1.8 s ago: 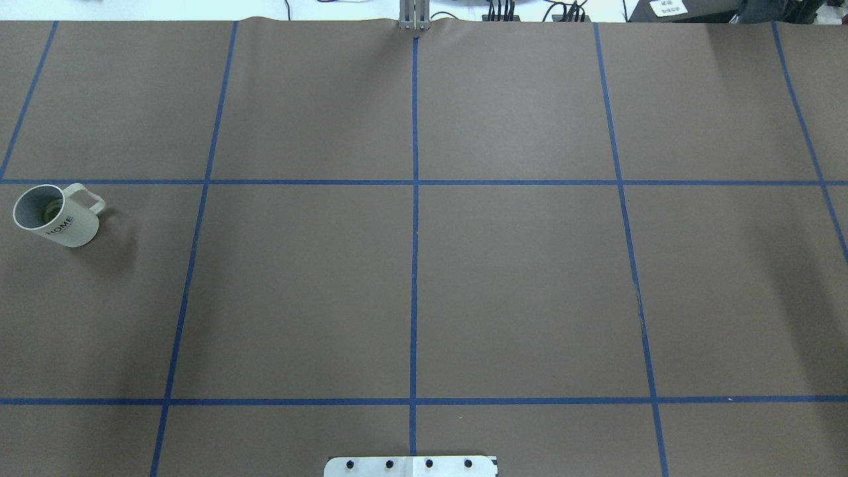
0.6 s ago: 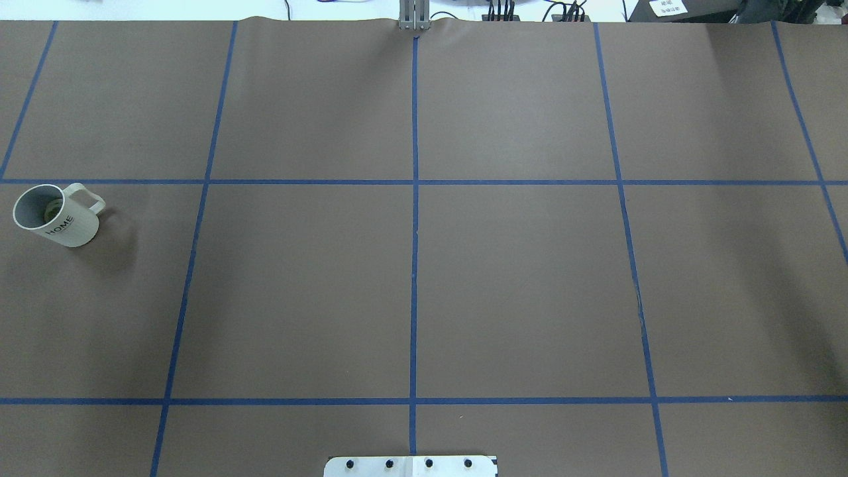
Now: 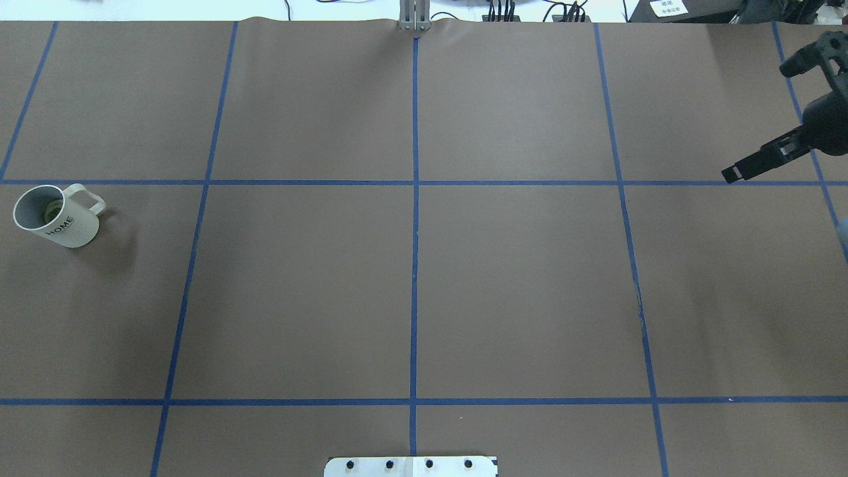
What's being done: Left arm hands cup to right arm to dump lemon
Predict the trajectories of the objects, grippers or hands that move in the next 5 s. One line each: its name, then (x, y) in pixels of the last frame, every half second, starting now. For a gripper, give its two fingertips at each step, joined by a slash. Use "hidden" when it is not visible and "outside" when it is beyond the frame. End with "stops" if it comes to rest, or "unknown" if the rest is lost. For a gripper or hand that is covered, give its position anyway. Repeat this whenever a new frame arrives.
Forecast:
white HOME mug: (60, 217) (60, 217) (60, 217) (60, 217) (62, 213) (64, 208) (82, 161) (136, 98) (203, 81) (273, 97) (343, 114)
robot's left gripper: outside outside outside/(32, 195) (16, 202)/(37, 205) (21, 205)/(38, 207) (30, 200)/(32, 200) (41, 159)/(42, 159) (95, 94)/(97, 93) (180, 67)/(182, 65) (276, 96)/(277, 94) (318, 123)/(319, 121)
robot's right gripper: (732, 177)/(772, 155) (669, 179)/(711, 158) (659, 182)/(700, 161) (657, 183)/(699, 162) (654, 183)/(696, 161) (635, 167)/(675, 142) (572, 140)/(613, 107) (485, 140)/(527, 101) (413, 167)/(455, 129) (361, 174)/(406, 137) (357, 173)/(404, 137)

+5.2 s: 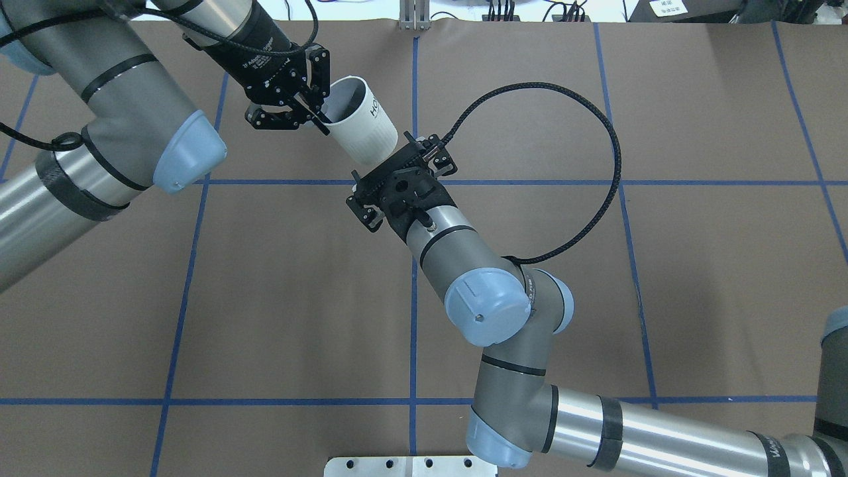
white HOME mug: (360, 122) (372, 137) (382, 145) (385, 148) (391, 152) (401, 157) (420, 155) (484, 115) (600, 82) (731, 110) (800, 165)
robot's left gripper: (327, 129)/(329, 127) (340, 145)/(342, 143) (350, 154)/(352, 152) (355, 158)/(357, 157) (356, 160)/(359, 158) (336, 165)/(371, 134) (267, 131)/(316, 94) (171, 104)/(223, 91) (59, 95)/(110, 111) outside/(19, 114) outside
robot's right gripper: (358, 173)/(405, 137) (358, 172)/(405, 136) (359, 172)/(406, 136) (359, 172)/(407, 136) (363, 170)/(405, 137) (376, 176)/(417, 145) (399, 174)/(440, 144) (462, 138)/(502, 111) (568, 107)/(613, 82) (698, 133)/(746, 109) (812, 187)/outside

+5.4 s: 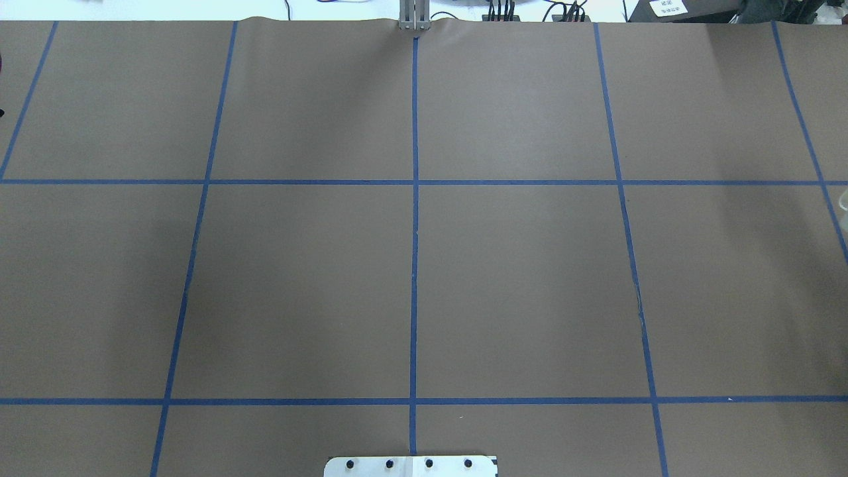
white HOME mug: (847, 207) hidden hidden hidden hidden hidden hidden hidden hidden hidden (828, 125)
robot's left gripper: outside outside outside outside outside outside outside outside outside outside outside/(26, 114)
robot's right gripper: outside outside outside outside outside outside outside outside outside outside (812, 118)/(823, 126)

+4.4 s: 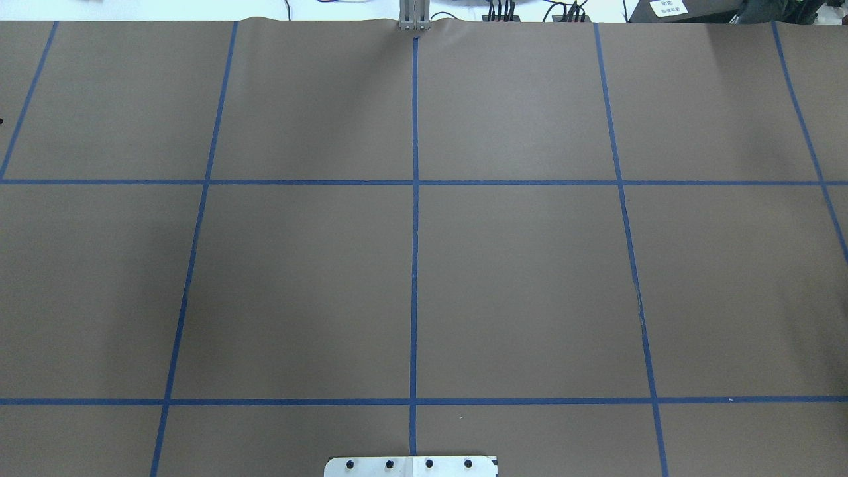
white HOME mug: hidden (832, 127) (792, 106) (742, 80) (666, 57) (548, 81) (469, 97) (437, 113) (424, 127) stops
robot's left gripper: outside outside/(19, 119) (6, 94)/(57, 95) (61, 89)/(112, 76) (149, 109)/(202, 86) (215, 126)/(269, 97) (282, 128)/(332, 95) (318, 124)/(368, 89) (346, 128)/(395, 96) (361, 134)/(397, 111) (369, 136)/(395, 120)
robot's right gripper: outside (826, 120)/(833, 131) (775, 119)/(800, 107) (719, 98)/(749, 70) (640, 80)/(675, 50) (526, 105)/(567, 75) (444, 116)/(487, 89) (422, 139)/(462, 113) (408, 148)/(450, 122) stops

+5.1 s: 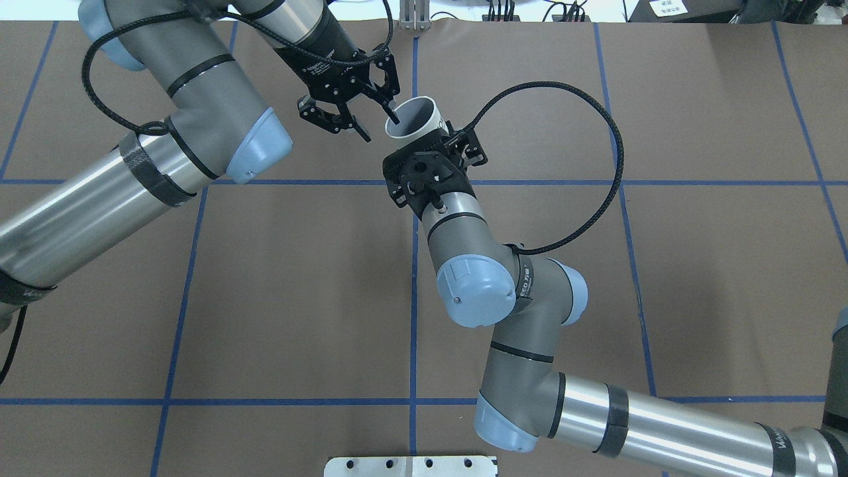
white HOME mug: (419, 131) (417, 136) (415, 138) (416, 138) (417, 139) (416, 139) (411, 137) (406, 136) (398, 127) (385, 113) (334, 132)
robot's left gripper: (370, 136)/(395, 120) (372, 136)/(394, 123) (377, 140)/(394, 129) (382, 141)/(392, 135) (387, 140)/(389, 138) (387, 139)/(389, 138) (385, 138)/(387, 137) (379, 136)/(381, 135) (366, 122)/(368, 121) (345, 106)/(347, 105) (291, 127)/(292, 127)
robot's right gripper: (403, 153)/(446, 128) (400, 157)/(443, 133) (399, 158)/(442, 133) (401, 159)/(444, 134) (401, 162)/(449, 134) (398, 160)/(448, 131) (390, 179)/(442, 148) (391, 181)/(445, 148) (434, 140)/(486, 109) (519, 119)/(570, 96) (627, 110)/(679, 95)

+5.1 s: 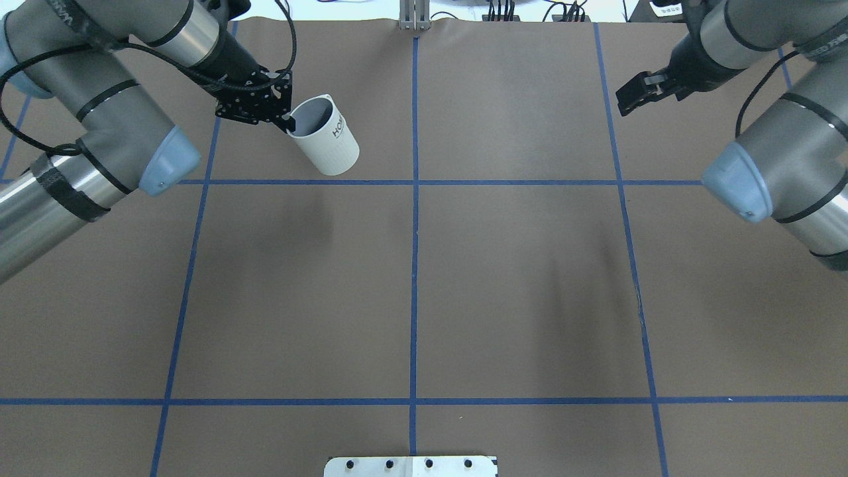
white HOME mug: (325, 135) (244, 146) (132, 179) (86, 203) (80, 213) stops
robot's left gripper: (279, 131)/(281, 130) (202, 134)/(204, 134) (97, 157)/(99, 158) (52, 191)/(53, 191) (48, 194)/(52, 196) (7, 171)/(48, 185) outside outside outside outside outside
robot's right gripper: (642, 111)/(695, 97) (733, 117)/(787, 100) (814, 126)/outside outside outside outside outside outside outside outside outside

